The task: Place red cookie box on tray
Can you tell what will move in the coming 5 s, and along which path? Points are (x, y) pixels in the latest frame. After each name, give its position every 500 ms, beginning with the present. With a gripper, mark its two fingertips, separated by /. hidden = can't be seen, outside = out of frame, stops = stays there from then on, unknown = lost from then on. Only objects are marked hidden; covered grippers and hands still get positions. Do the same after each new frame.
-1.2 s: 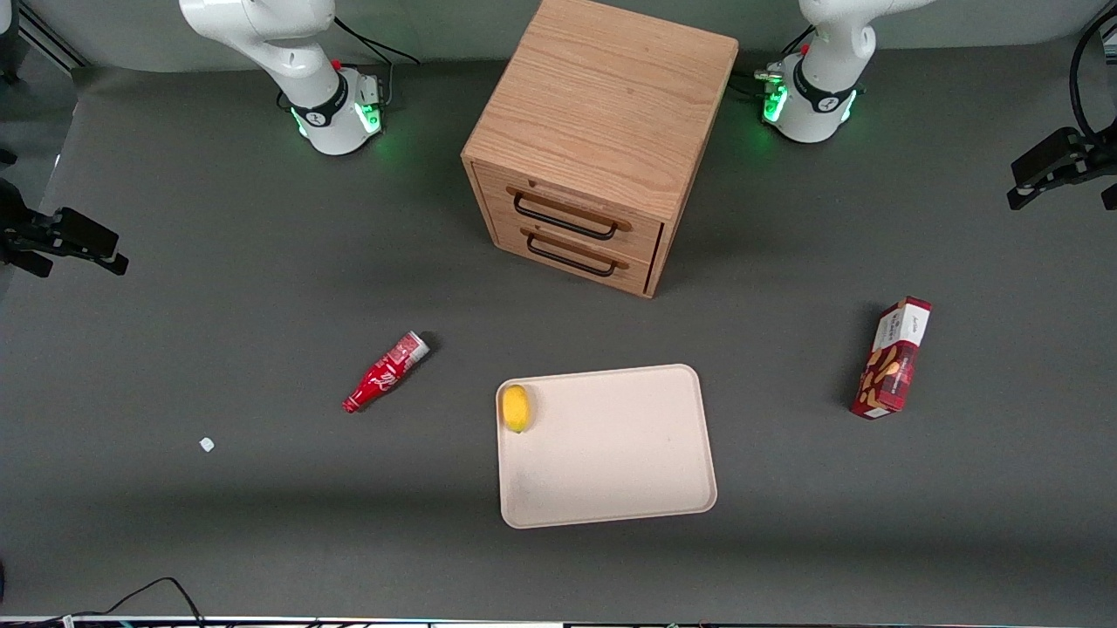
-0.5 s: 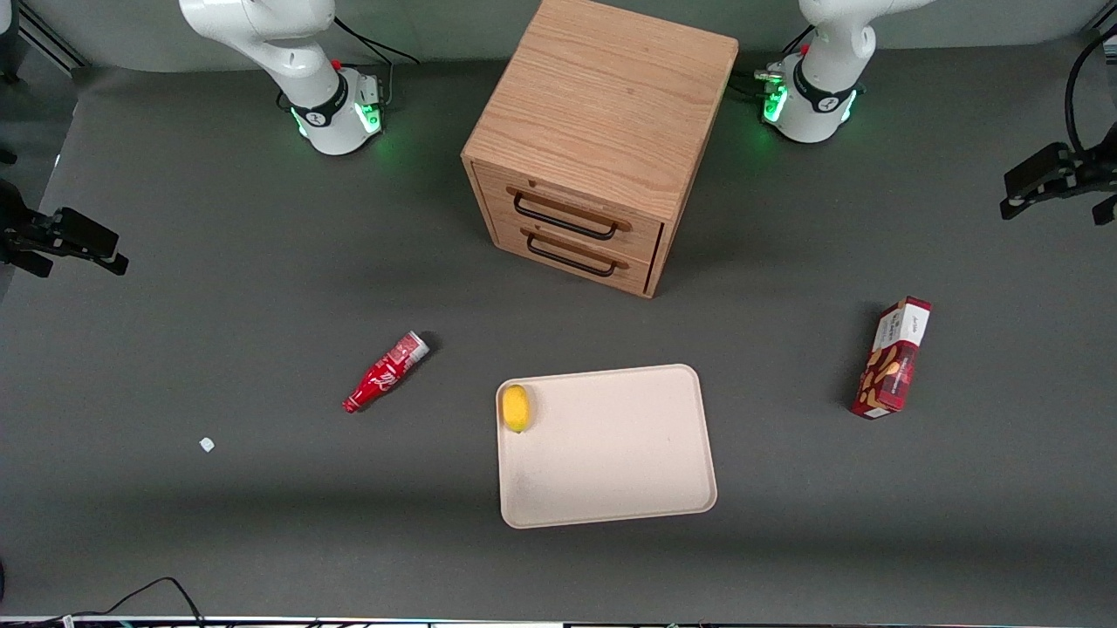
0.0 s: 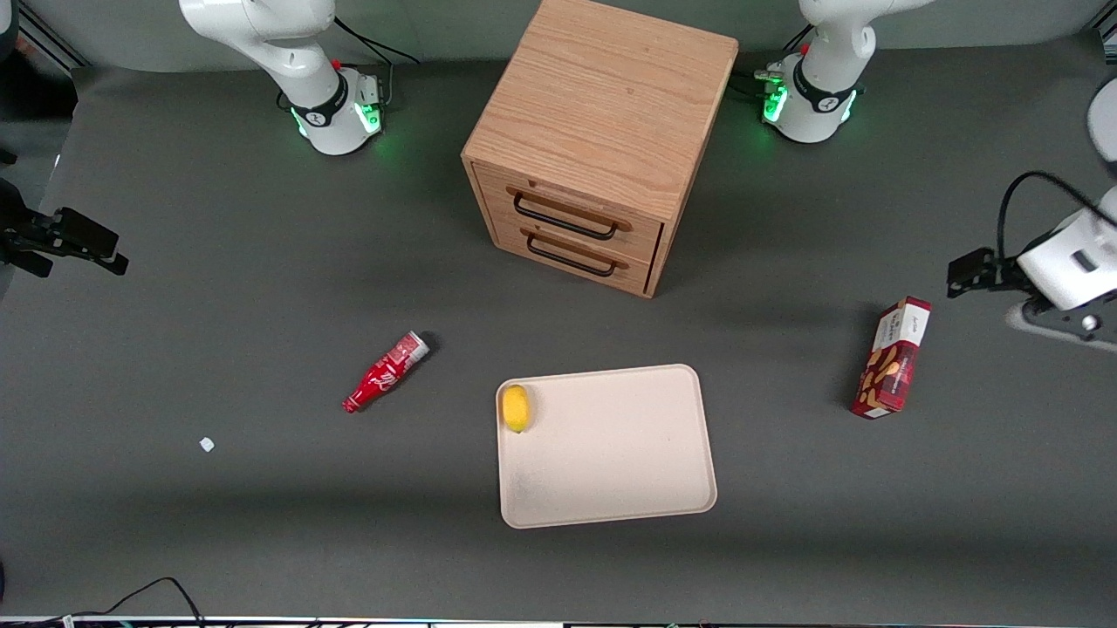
red cookie box: (892, 358) (892, 358) (892, 358) (892, 358) (907, 358) (925, 358) (936, 353) (922, 345) (781, 399) (712, 421) (697, 423)
gripper: (953, 290)/(1025, 306) (903, 336)/(962, 354) (881, 349)/(934, 366) (871, 351)/(919, 367) (882, 357)/(899, 363) (893, 361)/(902, 364) (947, 354)/(957, 357) (919, 345)/(931, 347) (768, 400)/(779, 400) (693, 425)/(702, 424) (691, 429)/(700, 428)

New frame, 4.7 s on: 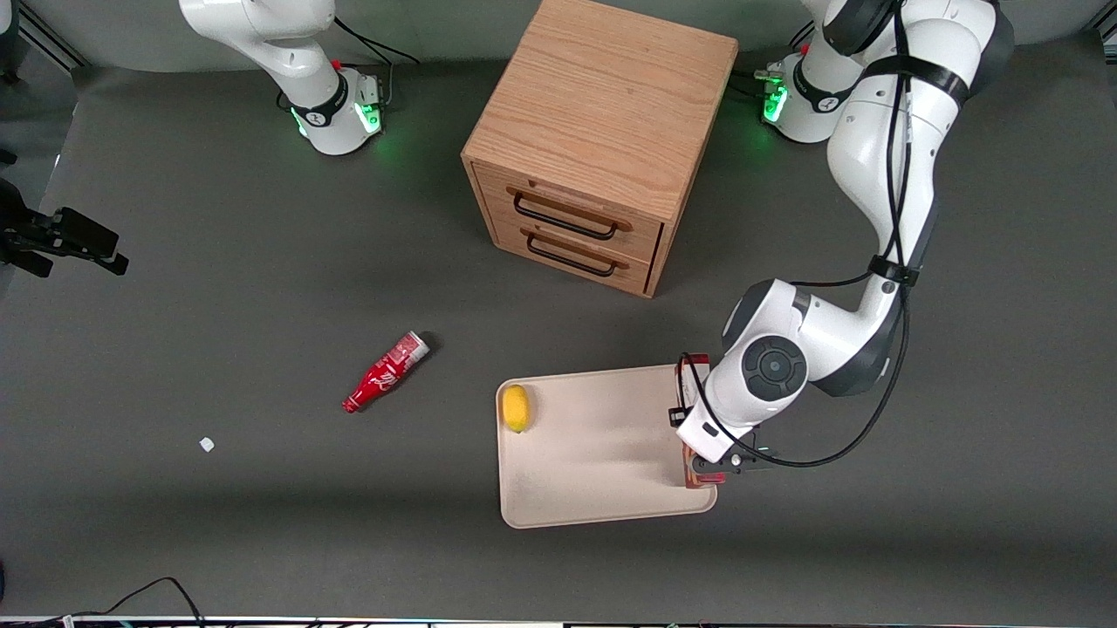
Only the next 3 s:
gripper: (694, 425)/(702, 424) (689, 429)/(697, 428) (681, 435)/(705, 432) (668, 448)/(718, 441) (720, 450)/(775, 437) (864, 370)/(928, 358) (965, 267)/(1042, 260)

